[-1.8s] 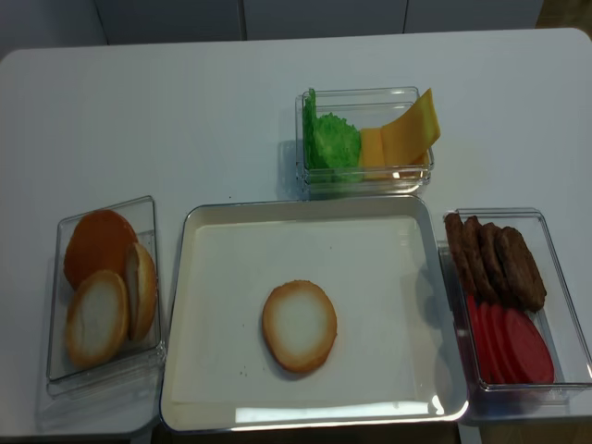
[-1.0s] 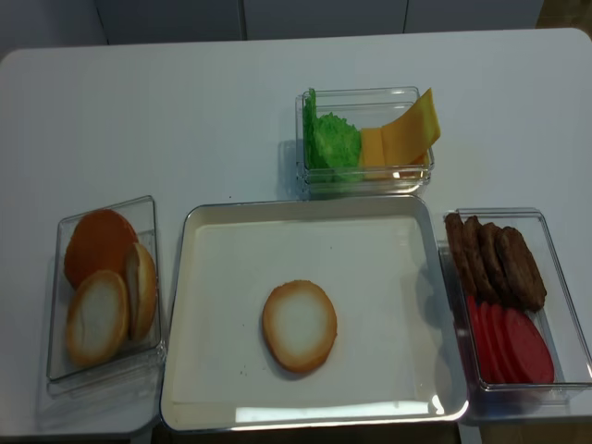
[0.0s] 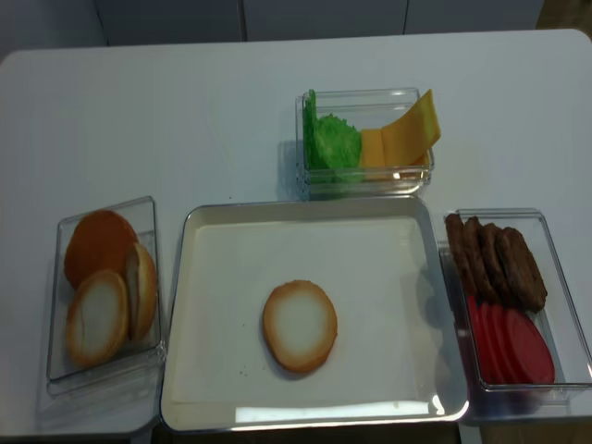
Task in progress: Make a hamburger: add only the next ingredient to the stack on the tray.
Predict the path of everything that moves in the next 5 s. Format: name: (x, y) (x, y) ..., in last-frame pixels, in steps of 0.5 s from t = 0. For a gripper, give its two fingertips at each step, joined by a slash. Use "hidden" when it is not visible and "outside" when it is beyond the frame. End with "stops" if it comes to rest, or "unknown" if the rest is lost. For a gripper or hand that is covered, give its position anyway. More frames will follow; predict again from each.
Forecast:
green lettuce leaf: (313, 131) (313, 131) (313, 131) (313, 131) (313, 131) (313, 131) (314, 131) (325, 122) (337, 113) (350, 108) (341, 218)
black robot gripper: outside (542, 246)/(547, 252) (439, 96)/(444, 99) (355, 98)/(361, 101) (305, 109)/(315, 111) (301, 106)/(327, 109) (308, 114)/(316, 116) (319, 100)/(327, 102) (330, 86)/(337, 88) (341, 75)/(347, 78) (324, 187)/(332, 190)

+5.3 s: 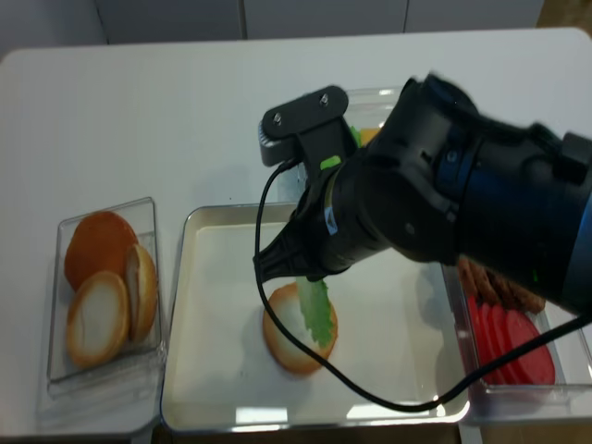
green lettuce leaf: (313, 299) (346, 264) (335, 283) (324, 302) (313, 321) (307, 322) (300, 323) stops
black robot gripper: (297, 270)/(305, 273) (329, 251)/(337, 253) (315, 270)/(323, 272) (301, 289)/(310, 290) (288, 308)/(296, 309) (276, 304)/(292, 311) (277, 284)/(302, 299) (375, 214)/(396, 223) (502, 192)/(527, 188) (564, 187)/(587, 188) outside

